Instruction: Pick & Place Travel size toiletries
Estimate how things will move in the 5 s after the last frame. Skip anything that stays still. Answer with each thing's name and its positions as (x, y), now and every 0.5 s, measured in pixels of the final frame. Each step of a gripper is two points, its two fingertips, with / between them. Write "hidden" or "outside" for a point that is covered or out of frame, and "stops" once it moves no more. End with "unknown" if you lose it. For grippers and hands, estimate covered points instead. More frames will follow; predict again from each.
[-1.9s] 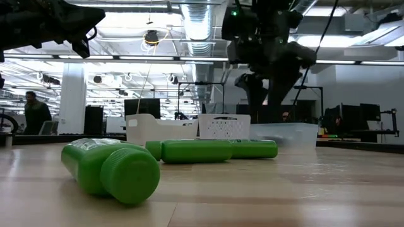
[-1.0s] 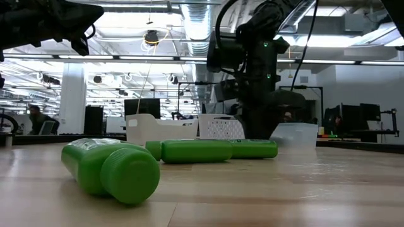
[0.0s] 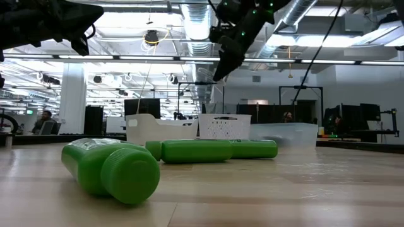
small pale toiletry item: (212, 75) (225, 83) hidden hidden hidden hidden hidden hidden hidden hidden hidden
robot's right gripper: (214, 80)/(214, 81) (225, 90)/(226, 90) (227, 122)/(228, 122) (228, 126)/(230, 126) (215, 97)/(222, 103) (173, 58)/(186, 70) (149, 66)/(166, 80) (149, 127)/(169, 134) (150, 140)/(170, 143) (158, 157)/(170, 157) (154, 149)/(158, 150)

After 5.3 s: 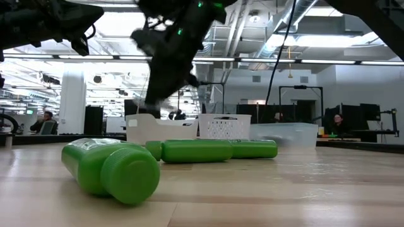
small pale toiletry item: (151, 105) (193, 89) (214, 100) hidden hidden hidden hidden hidden hidden hidden hidden
robot's left gripper: (104, 12)/(104, 12) (105, 13)/(105, 13) (105, 13)/(105, 13) (105, 13)/(105, 13) (105, 12)/(105, 12) (104, 8)/(104, 8) outside outside outside (191, 25)/(193, 14) (209, 32)/(215, 21)
robot's right gripper: (151, 106)/(153, 107) (195, 74)/(197, 75) (215, 105)/(216, 105) (213, 112)/(216, 113) (210, 110)/(217, 113) outside outside outside outside (337, 1)/(337, 1) (327, 29)/(327, 29)

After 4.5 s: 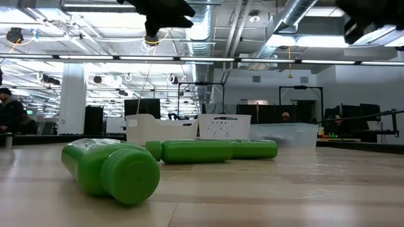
green travel bottle: (189, 151) (189, 151) (189, 151) (186, 152) (172, 152) (157, 153) (161, 153) (164, 153) stops
green travel bottle: (242, 149) (242, 149) (242, 149) (243, 149) (243, 149) (244, 149) (220, 108) (196, 67) (174, 65) (164, 103) hidden
robot's left gripper: (191, 25)/(193, 14) (209, 32)/(215, 21) (227, 62)/(232, 53) (243, 96)/(252, 91) (239, 142)/(248, 146) (238, 152)/(242, 156) (246, 106)/(250, 104) (206, 25)/(213, 22) (170, 71)/(176, 70) (154, 107)/(160, 108) (156, 125)/(161, 126)
robot's right gripper: (337, 1)/(337, 1) (327, 29)/(327, 29) (330, 36)/(330, 37) (331, 42)/(331, 42) stops

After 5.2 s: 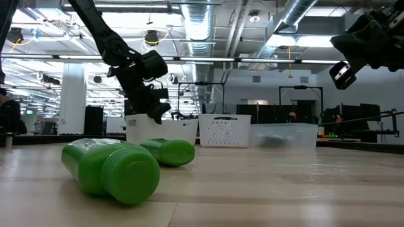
green travel bottle: (166, 153) (166, 153) (166, 153) (166, 153) (166, 153) (166, 153) (166, 153) (172, 151) (181, 123) (201, 53) (174, 45)
robot's left gripper: (155, 132)/(161, 133) (157, 131)/(163, 132) (172, 95)/(180, 93) (185, 11)/outside (177, 44)/(138, 20) (186, 104)/(146, 95) (187, 147)/(149, 144) (181, 161)/(157, 160) (191, 141)/(171, 138) (212, 55)/(210, 51) (178, 45)/(184, 43)

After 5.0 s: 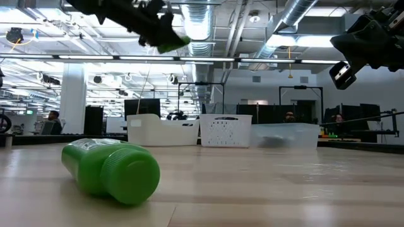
green travel bottle: (174, 45) (172, 92) (171, 117) (170, 120) (168, 123) (166, 125) hidden hidden hidden hidden hidden
robot's left gripper: (178, 45)/(184, 43) (175, 93)/(181, 93) (173, 118)/(179, 119) (170, 121)/(177, 120) (167, 125)/(173, 125) (165, 126)/(171, 126) (165, 123)/(173, 122) (181, 17)/(180, 4) (162, 2)/outside (149, 86)/(73, 72) (142, 155)/(58, 154)

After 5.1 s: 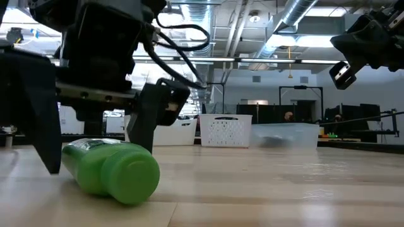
green travel bottle with label: (110, 170) (129, 150) (172, 81) (201, 19) (177, 59) (164, 110) (157, 123) hidden hidden hidden hidden
robot's left gripper: (139, 163)/(58, 163) (130, 169)/(85, 171) (188, 84)/(166, 77) (194, 15)/(197, 11) (166, 70)/(172, 69) (160, 111)/(166, 111) (145, 128)/(151, 130) (146, 129)/(154, 130) (156, 89)/(164, 87) (118, 22)/(118, 22) (107, 53)/(107, 53)

